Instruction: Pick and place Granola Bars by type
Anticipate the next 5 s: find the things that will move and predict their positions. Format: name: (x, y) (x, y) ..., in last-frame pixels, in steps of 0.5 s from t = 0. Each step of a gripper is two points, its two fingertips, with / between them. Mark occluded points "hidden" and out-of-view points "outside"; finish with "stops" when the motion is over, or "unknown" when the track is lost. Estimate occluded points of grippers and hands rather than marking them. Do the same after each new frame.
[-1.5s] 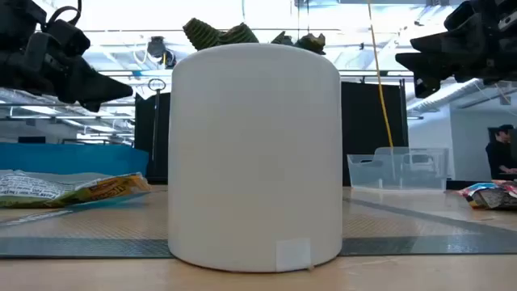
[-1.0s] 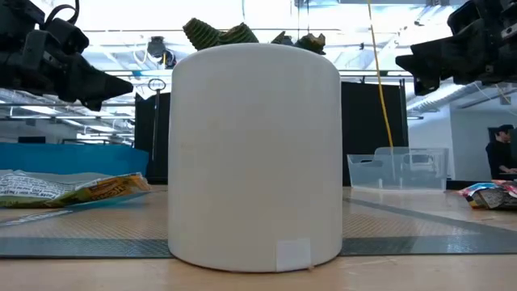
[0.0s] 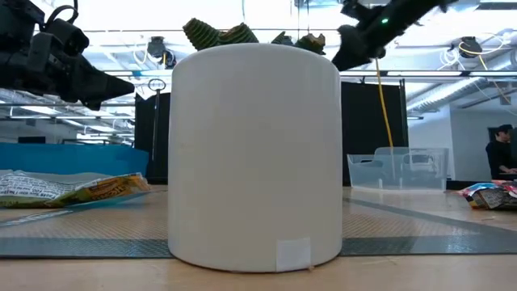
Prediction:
blue-wrapped granola bar: (494, 196) (494, 196) (494, 196) (496, 196) (500, 196) (489, 180) (439, 109) (390, 39) (368, 31) (368, 35) (374, 68)
robot's right gripper: (333, 70)/(338, 71) (427, 56)/(428, 73) (497, 132)/(496, 142) outside outside (493, 165)/(493, 165) (407, 68)/(407, 68) (393, 29)/(393, 29) (376, 27)/(376, 27) (377, 33)/(377, 33) (373, 48)/(373, 48)

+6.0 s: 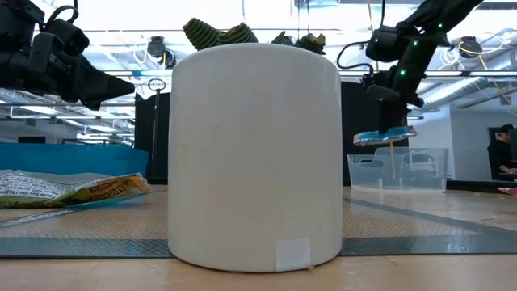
blue-wrapped granola bar: (385, 136) (387, 155) (389, 174) (389, 182) stops
robot's right gripper: (385, 131)/(385, 131) (385, 139)/(385, 139) (383, 139)/(384, 139) (373, 136)/(377, 137) (337, 96)/(338, 102) (371, 36)/(365, 46) outside/(407, 10) outside (470, 2)/(453, 12) (461, 3)/(449, 12) outside/(457, 8)

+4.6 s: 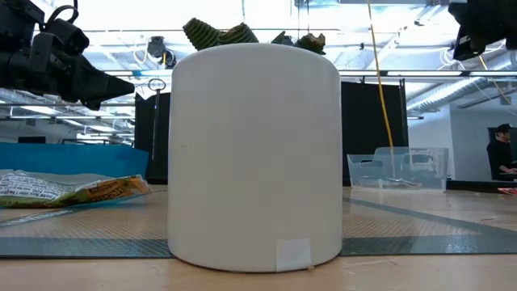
red and white granola bar: (512, 192) (512, 192) (512, 192) (512, 192) (512, 192) (512, 192) (513, 185) (509, 180) (486, 190) (465, 192) (437, 180)
robot's right gripper: (462, 3)/(449, 11) (477, 4)/(461, 14) (486, 26)/(469, 41) outside outside outside outside outside (515, 175)/(515, 175) (480, 183)/(480, 184) (444, 166)/(444, 166)

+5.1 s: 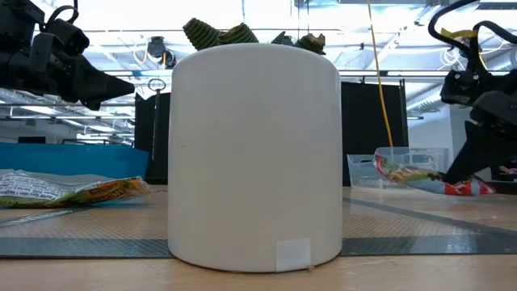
red and white granola bar: (433, 179) (414, 160) (397, 129) (381, 109) (376, 99) (376, 99) (372, 87) (369, 79) (367, 78) (370, 82) (371, 77)
robot's right gripper: (441, 164)/(441, 164) (425, 149)/(425, 149) (409, 120)/(409, 120) (393, 103)/(393, 103) (390, 96)/(390, 96) (392, 97)/(392, 97) (383, 89)/(383, 89) (380, 82)/(380, 82) (381, 85)/(381, 85) (383, 89)/(383, 89) (386, 87)/(386, 87)

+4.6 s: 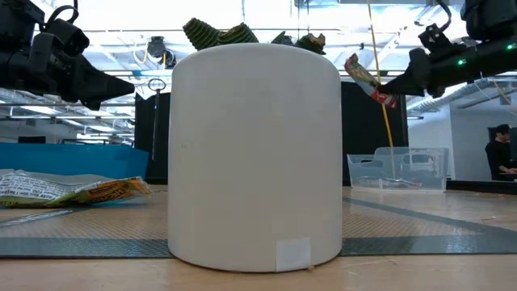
red and white granola bar: (371, 82) (372, 74) (375, 53) (371, 59) (378, 91) (385, 122) (391, 145) (394, 154) (397, 162) stops
robot's right gripper: (385, 89)/(385, 89) (386, 82)/(386, 82) (390, 64)/(390, 64) (386, 69)/(386, 69) (390, 107)/(390, 107) (402, 131)/(402, 131) (405, 140)/(405, 140) (410, 146)/(410, 146) (413, 155)/(413, 155) (410, 157)/(410, 157) (405, 157)/(405, 157)

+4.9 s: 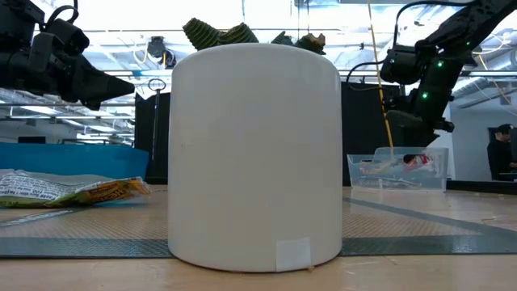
blue-wrapped granola bar: (389, 182) (389, 182) (389, 182) (389, 182) (389, 182) (389, 182) (389, 182) (387, 182) (380, 182) (375, 183) (374, 183)
red and white granola bar: (397, 165) (395, 166) (393, 167) (391, 168) (390, 168) (389, 169) (387, 171) (385, 173) (386, 178) stops
clear plastic bin: (398, 170) (398, 170) (398, 170) (398, 170) (398, 170) (398, 170) (398, 170) (396, 170) (390, 169) (385, 169) (385, 169)
robot's right gripper: (407, 157)/(407, 157) (403, 157)/(403, 157) (400, 155)/(400, 155) (398, 154)/(398, 154) (396, 154)/(397, 154) (388, 150)/(394, 153) (386, 149)/(393, 153) (384, 148)/(392, 153) (381, 147)/(392, 153) (358, 136)/(362, 145) (365, 78)/(362, 92)

